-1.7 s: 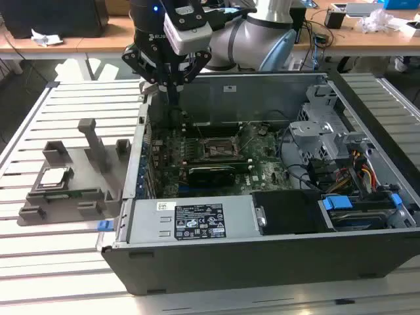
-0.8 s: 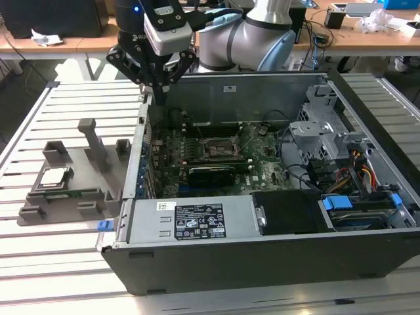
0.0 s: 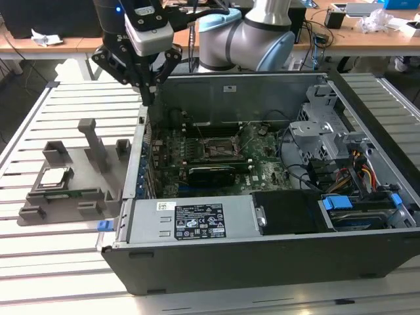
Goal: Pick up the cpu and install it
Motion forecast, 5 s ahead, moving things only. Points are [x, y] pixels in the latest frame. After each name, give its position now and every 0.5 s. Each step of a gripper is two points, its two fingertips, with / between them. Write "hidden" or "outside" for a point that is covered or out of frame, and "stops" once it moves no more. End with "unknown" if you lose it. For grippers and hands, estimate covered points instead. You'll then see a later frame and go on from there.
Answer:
gripper: [152, 110]/[151, 110] [140, 110]/[140, 110] [135, 111]/[134, 111] [129, 111]/[129, 111] [123, 111]/[122, 111] [115, 112]/[114, 112] [108, 112]/[108, 112] [103, 112]/[103, 112] [95, 112]/[95, 112] [90, 113]/[90, 113] [85, 113]/[84, 113]

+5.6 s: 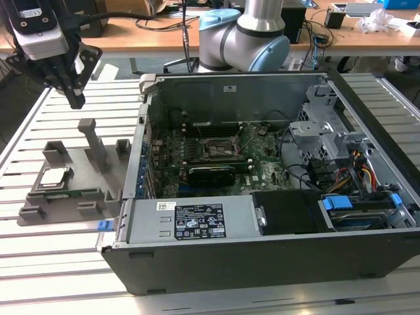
gripper: [79, 113]/[79, 113] [75, 114]/[75, 114] [68, 114]/[68, 114] [61, 114]/[60, 114] [56, 115]/[55, 115] [51, 115]/[50, 115] [46, 115]/[46, 115] [39, 115]/[39, 115] [34, 116]/[33, 116] [27, 116]/[27, 116] [22, 116]/[22, 116]

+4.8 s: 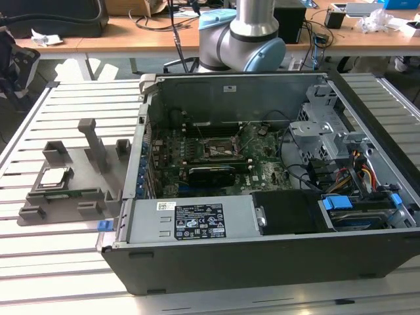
gripper: [24, 116]/[24, 116] [19, 116]/[18, 116] [13, 117]/[12, 117] [6, 117]/[6, 117] [0, 117]/outside outside outside outside [2, 118]/outside [9, 117]/outside [15, 114]/outside

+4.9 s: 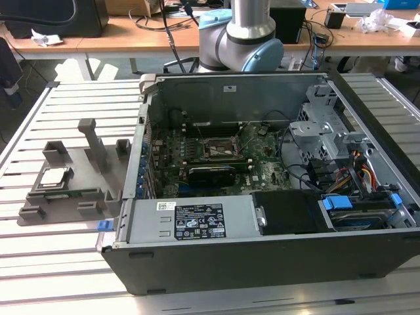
gripper: [16, 114]/outside [16, 116]/outside [17, 115]/outside [17, 115]/outside [17, 116]/outside [18, 117]/outside [19, 119]/outside stops

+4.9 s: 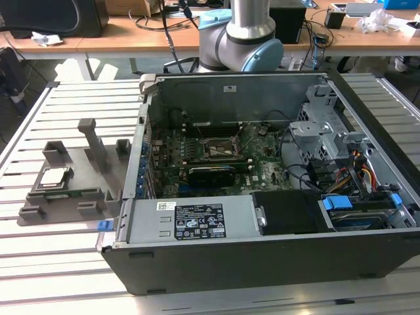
gripper: [20, 121]/outside [21, 122]/outside [21, 123]/outside [22, 123]/outside [22, 124]/outside [23, 125]/outside [24, 126]/outside [24, 128]/outside [26, 130]/outside [28, 132]/outside [30, 137]/outside

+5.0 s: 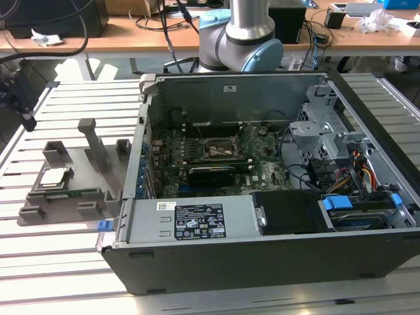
gripper: [30, 137]/outside [33, 141]/outside [35, 145]/outside [37, 148]/outside [39, 150]/[0, 153] [41, 154]/[3, 156] [42, 156]/[5, 159] [44, 159]/[7, 161] [49, 158]/[12, 163] stops

